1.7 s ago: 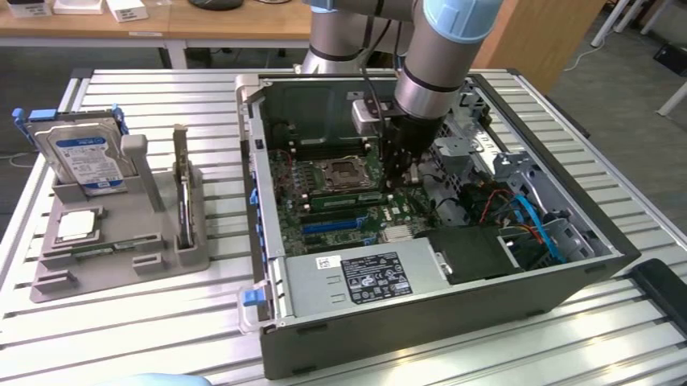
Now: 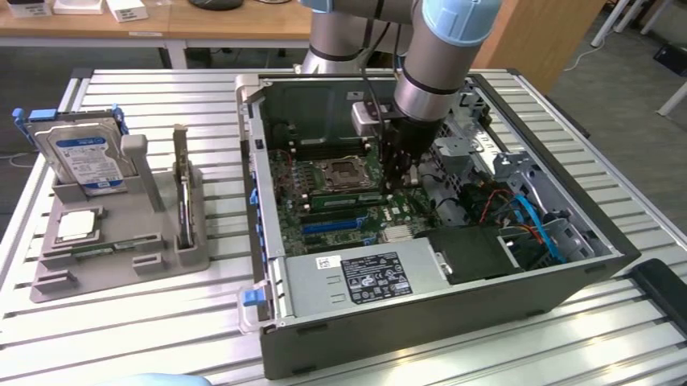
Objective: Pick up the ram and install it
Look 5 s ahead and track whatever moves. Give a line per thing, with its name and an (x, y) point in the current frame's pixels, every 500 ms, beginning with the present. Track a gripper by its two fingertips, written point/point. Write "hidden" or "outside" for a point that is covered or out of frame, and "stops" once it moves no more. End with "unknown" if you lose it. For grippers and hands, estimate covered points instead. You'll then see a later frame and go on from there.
gripper: (384, 191)/(384, 191) (385, 189)/(385, 189) (381, 188)/(381, 188) (372, 189)/(372, 189) (364, 190)/(364, 190) (355, 191)/(355, 191) (347, 192)/(347, 192) (342, 193)/(342, 193) (337, 193)/(337, 193) stops

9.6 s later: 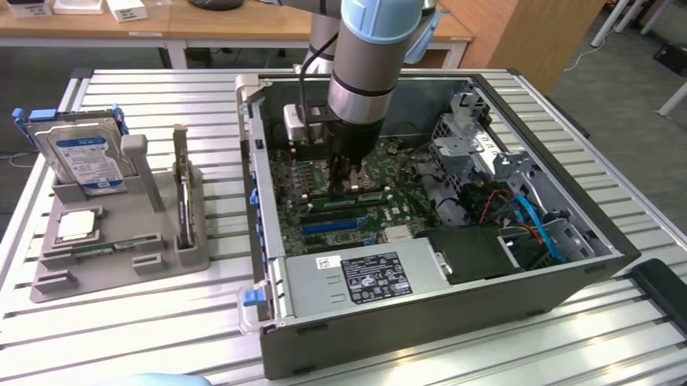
gripper: (334, 197)/(334, 197) (335, 194)/(335, 195) (336, 190)/(336, 190) (337, 185)/(337, 185) (338, 177)/(338, 177) (340, 169)/(340, 169) (343, 166)/(343, 166) (351, 164)/(351, 164) (360, 162)/(360, 162) stops

